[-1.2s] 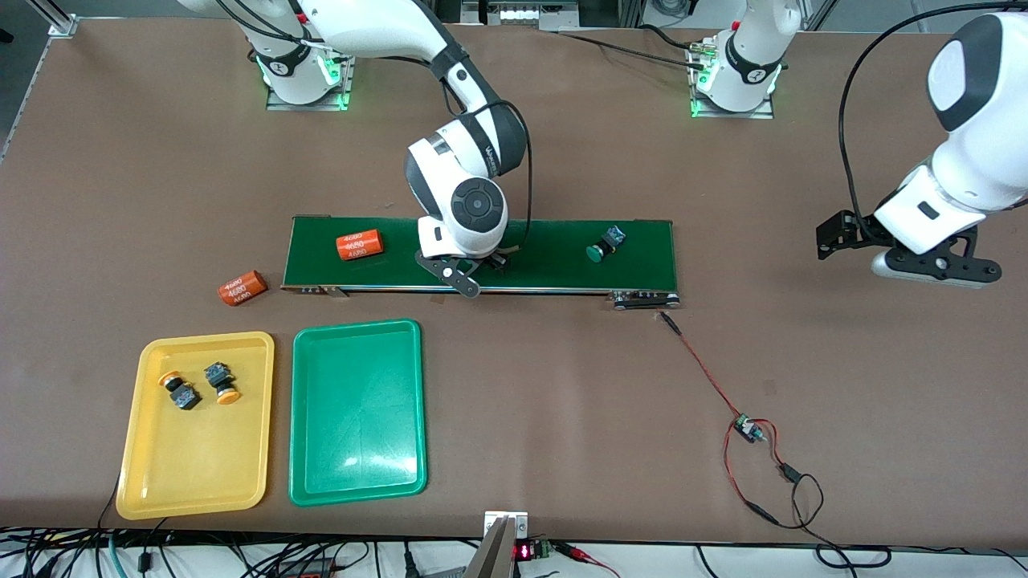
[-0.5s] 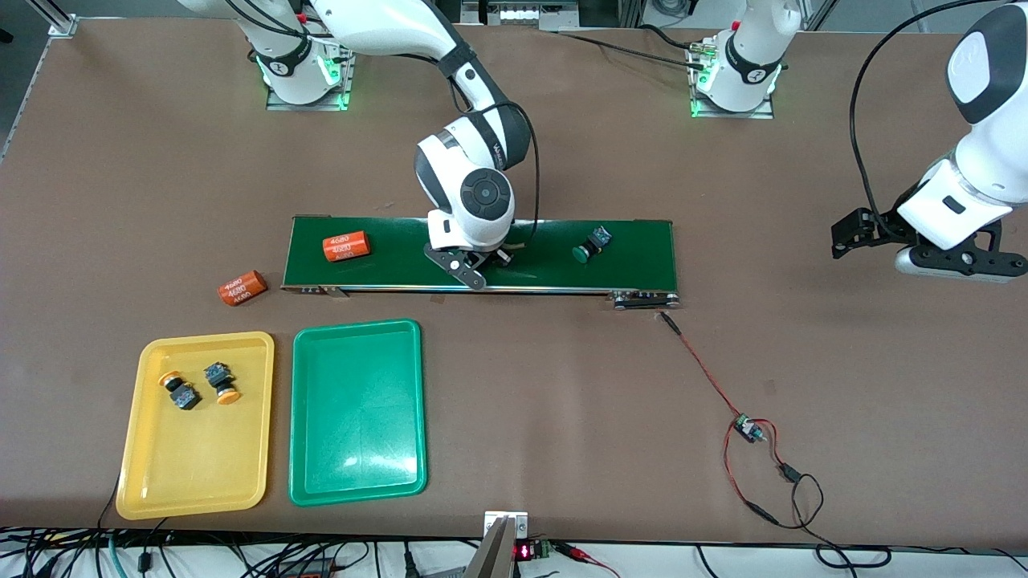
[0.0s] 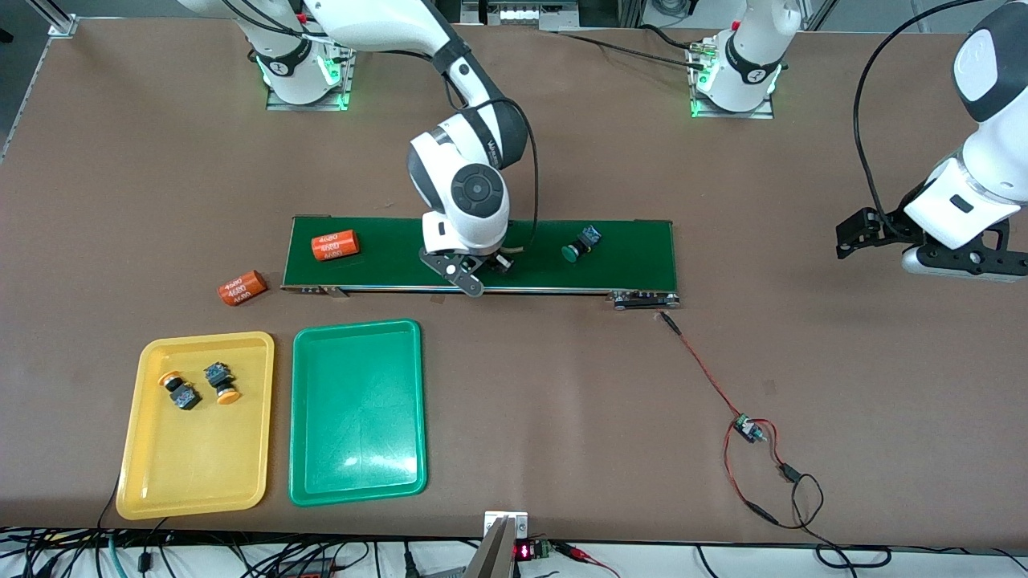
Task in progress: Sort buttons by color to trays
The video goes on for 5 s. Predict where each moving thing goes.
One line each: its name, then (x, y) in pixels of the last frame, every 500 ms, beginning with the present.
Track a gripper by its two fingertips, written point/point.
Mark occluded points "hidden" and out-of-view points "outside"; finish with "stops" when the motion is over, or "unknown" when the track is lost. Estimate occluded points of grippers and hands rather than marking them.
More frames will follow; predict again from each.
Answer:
green push button with black body: (580, 242) (570, 242) (561, 242) (551, 242) (541, 242) (530, 242) (520, 242) (512, 242) stops
orange cylinder with white text: (334, 244) hidden hidden hidden hidden hidden (243, 271) stops
orange cylinder with white text: (241, 287) hidden hidden hidden hidden hidden (238, 300) (240, 309) stops
robot's right gripper: (470, 253)/(487, 266) (425, 292)/(444, 304) (345, 337)/(368, 343) (316, 378)/(339, 379) (304, 397)/(336, 395) (305, 359)/(354, 359) (379, 289)/(428, 298) (428, 254)/(473, 268) (457, 230)/(496, 254) (468, 223)/(504, 249) (470, 228)/(500, 251)

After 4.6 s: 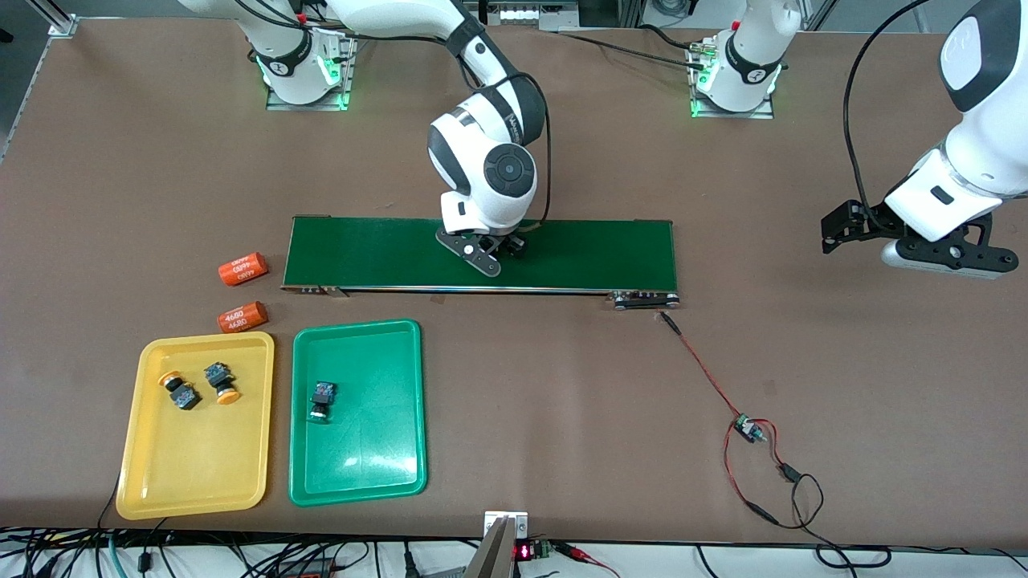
green push button with black body: (508, 242) (504, 246) (500, 249) (479, 265) (406, 331) (380, 372) (376, 394) (376, 399) stops
robot's right gripper: (469, 225)/(504, 251) (472, 229)/(497, 248) (481, 234)/(496, 246) (460, 263)/(478, 274) (390, 335)/(411, 341) (371, 380)/(391, 383) (361, 392)/(391, 395) (319, 358)/(369, 365) (204, 326)/(262, 331) (90, 280)/(155, 279) (55, 220)/(120, 219)

